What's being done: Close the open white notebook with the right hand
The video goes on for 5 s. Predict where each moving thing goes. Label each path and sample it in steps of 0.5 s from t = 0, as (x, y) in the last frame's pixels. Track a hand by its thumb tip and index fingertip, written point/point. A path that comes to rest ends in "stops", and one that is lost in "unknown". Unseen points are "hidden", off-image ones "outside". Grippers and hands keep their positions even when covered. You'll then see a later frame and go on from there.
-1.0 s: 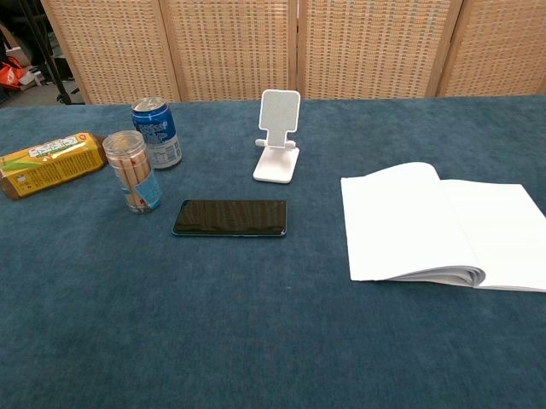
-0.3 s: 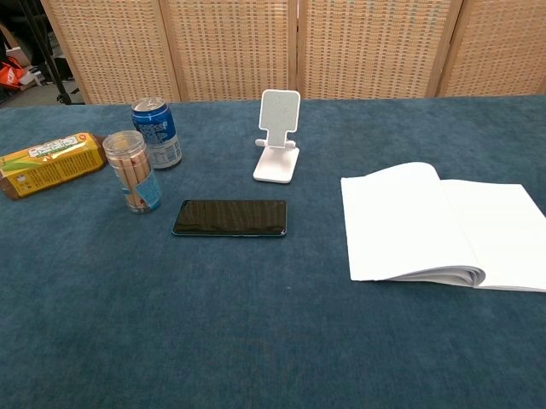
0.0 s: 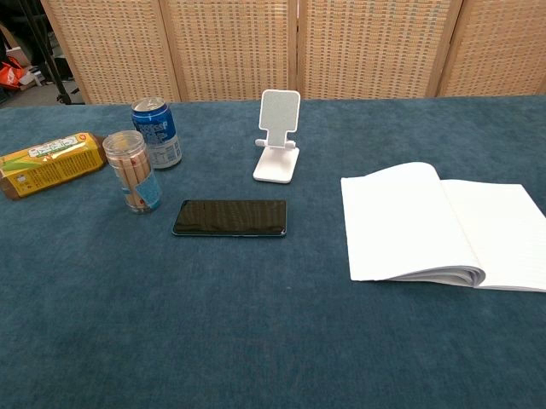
white notebook with yellow spine: (447, 229) (447, 229) (447, 229) (447, 229) (447, 229) (447, 229) (447, 229) (447, 229) (447, 229) (449, 226) (463, 211)
right robot hand: outside outside (544, 281)/(526, 153) (492, 291)/(467, 169) (453, 296)/(430, 178) (433, 297)/(411, 184) (425, 291)/(405, 184) (418, 288)/(398, 185) (416, 286)/(398, 186) (420, 280)/(406, 187) (437, 252)/(428, 175)

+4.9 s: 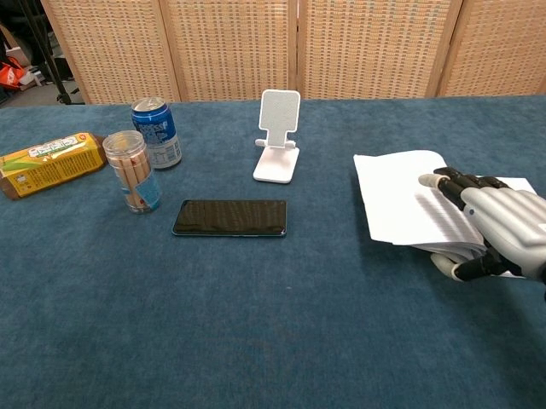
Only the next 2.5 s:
white notebook with yellow spine: (459, 213) (478, 205) (495, 195) (511, 211) (511, 220) (511, 220)
right robot hand: (433, 256)/(421, 180) (456, 235)/(456, 154) (486, 214)/(498, 129) (528, 198)/(544, 104) (542, 195)/(542, 101) outside

